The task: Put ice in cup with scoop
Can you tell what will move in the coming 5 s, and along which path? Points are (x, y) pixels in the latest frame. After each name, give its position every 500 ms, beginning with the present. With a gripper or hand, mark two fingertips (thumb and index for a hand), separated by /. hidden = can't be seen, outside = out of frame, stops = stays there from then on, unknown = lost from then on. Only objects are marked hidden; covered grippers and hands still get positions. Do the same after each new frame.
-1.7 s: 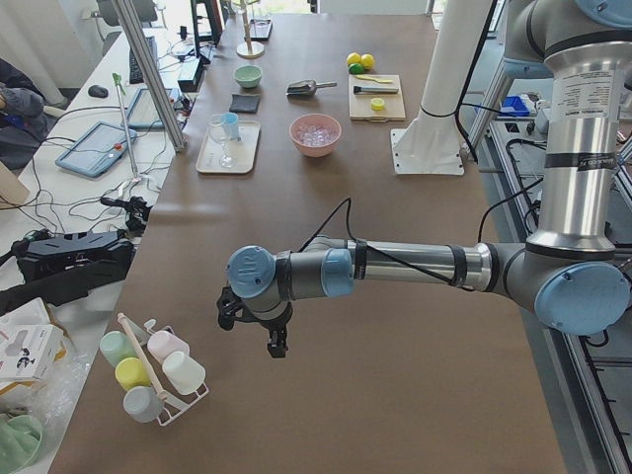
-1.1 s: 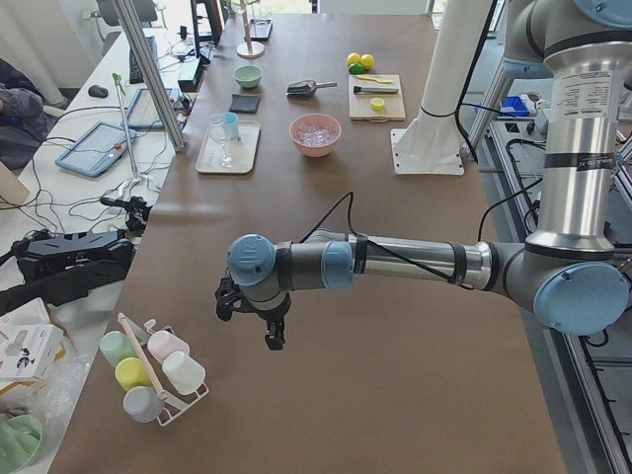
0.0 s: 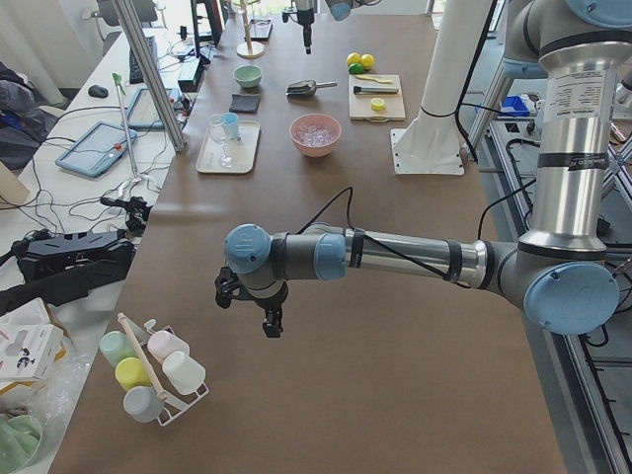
metal scoop: (307, 88) (307, 88) (307, 88) (307, 88) (307, 88) (302, 81) (297, 74) (292, 67) (291, 61) (289, 55) (300, 61)
robot's left gripper: (279, 329)/(282, 294) (276, 307)/(282, 275) (284, 261)/(292, 234) (302, 211)/(308, 188) (312, 187)/(322, 166) (306, 173)/(325, 160) (297, 166)/(319, 163) (301, 161)/(323, 161) (304, 171)/(326, 170) (296, 167)/(317, 166) (290, 156)/(311, 156)
robot's right gripper: (309, 54)/(309, 45) (321, 80)/(322, 70) (328, 90)/(329, 79) (328, 92)/(328, 81) (327, 93)/(328, 85) (330, 90)/(331, 87) (329, 85)/(330, 83) (316, 67)/(316, 65) (314, 57)/(313, 56) stops

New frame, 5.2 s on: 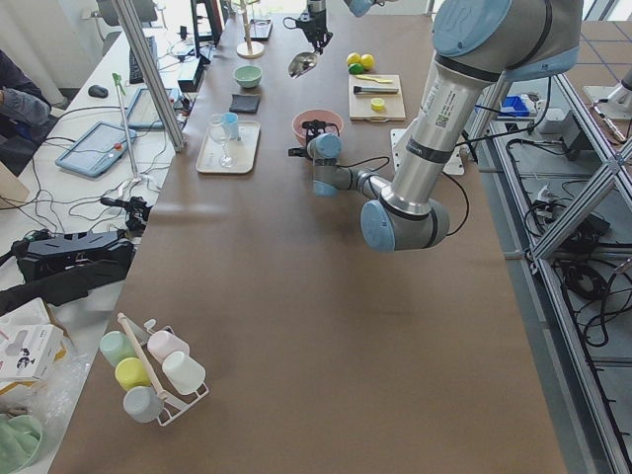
metal scoop: (304, 63) (308, 66) (311, 69) (313, 72) (315, 75) (316, 79) (317, 83) (318, 87) (319, 91) (318, 96) (317, 101)
robot's left gripper: (293, 154)/(314, 153) (306, 155)/(327, 154) (309, 152)/(330, 150) (308, 149)/(329, 147) (310, 150)/(331, 147) (312, 148)/(333, 144) stops
robot's right gripper: (320, 54)/(316, 53) (324, 54)/(319, 53) (323, 53)/(318, 52) (322, 52)/(317, 52) (319, 53)/(314, 53) (319, 52)/(314, 53) (318, 56)/(314, 57) (320, 56)/(316, 56) (323, 60)/(318, 61) (323, 64)/(318, 64) (322, 70)/(317, 70)

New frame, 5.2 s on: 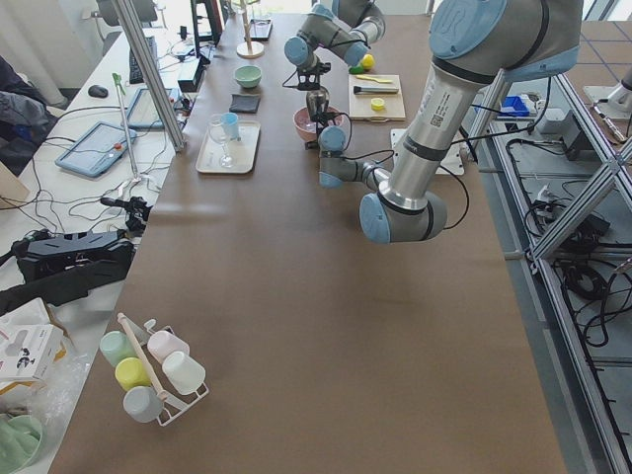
robot's right gripper: (322, 72)/(317, 72) (322, 77)/(317, 77) (322, 81)/(317, 81) (322, 84)/(317, 84) (322, 86)/(317, 85) (321, 89)/(317, 89) (324, 90)/(319, 89) stops

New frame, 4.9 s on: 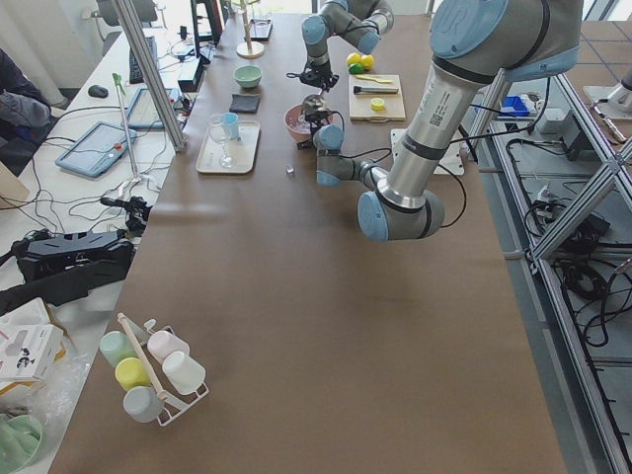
metal scoop: (314, 105) (308, 100) (301, 94) (291, 87) (281, 88) (271, 94) (260, 93) (248, 93) stops
robot's left gripper: (303, 145)/(323, 141) (303, 146)/(323, 141) (303, 147)/(323, 142) (304, 147)/(324, 143) (304, 148)/(324, 144) (303, 149)/(323, 145) (296, 152)/(317, 147) (281, 165)/(303, 158) (264, 189)/(286, 178) (247, 229)/(266, 210) (244, 272)/(255, 245)
robot's right gripper: (327, 90)/(323, 89) (328, 89)/(323, 88) (321, 85)/(317, 83) (310, 85)/(306, 83) (304, 87)/(300, 85) (295, 91)/(292, 89) (278, 90)/(276, 88) (270, 84)/(269, 82) (272, 81)/(270, 79) stops

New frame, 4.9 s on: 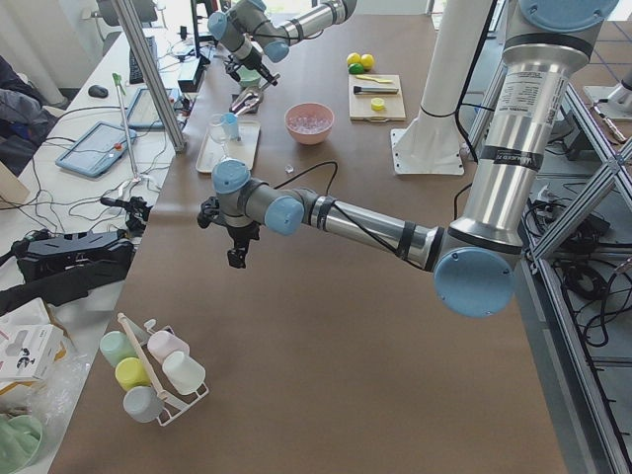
metal scoop: (248, 98) (246, 96) (245, 95) (245, 93) (254, 86) (270, 74) (286, 61) (296, 62) (302, 71) (308, 80) (309, 82)
person's hand: outside outside outside outside outside outside (5, 115)/(1, 123) (11, 119)/(8, 128) (21, 125)/(19, 135) (31, 132)/(30, 142) (30, 129)/(28, 139)
robot's left gripper: (243, 266)/(255, 241) (256, 299)/(260, 267) (266, 312)/(269, 278) (273, 316)/(276, 283) (274, 318)/(277, 284) (278, 323)/(280, 289) (280, 326)/(282, 292) stops
robot's right gripper: (276, 83)/(274, 81) (275, 81)/(273, 78) (272, 76)/(270, 74) (273, 72)/(270, 70) (269, 64)/(267, 62) (281, 52)/(280, 50) (311, 51)/(310, 48) (327, 70)/(327, 67) (330, 79)/(330, 76) (332, 82)/(332, 80) (333, 84)/(333, 82)

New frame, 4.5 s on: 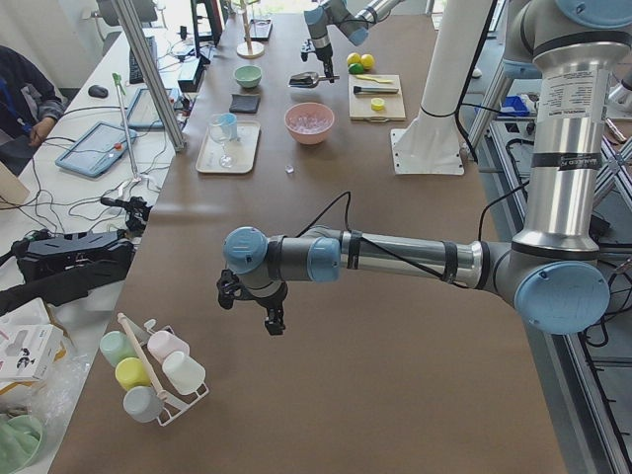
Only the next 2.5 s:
person's hand: (32, 132)/(31, 142) (30, 129)/(28, 138) (27, 125)/(25, 135) (20, 116)/(18, 125) (10, 104)/(8, 111) (2, 94)/(0, 100)
robot's right gripper: (332, 82)/(332, 80) (333, 84)/(333, 82) (331, 85)/(331, 78) (314, 64)/(316, 55) (302, 31)/(299, 22) (303, 6)/outside

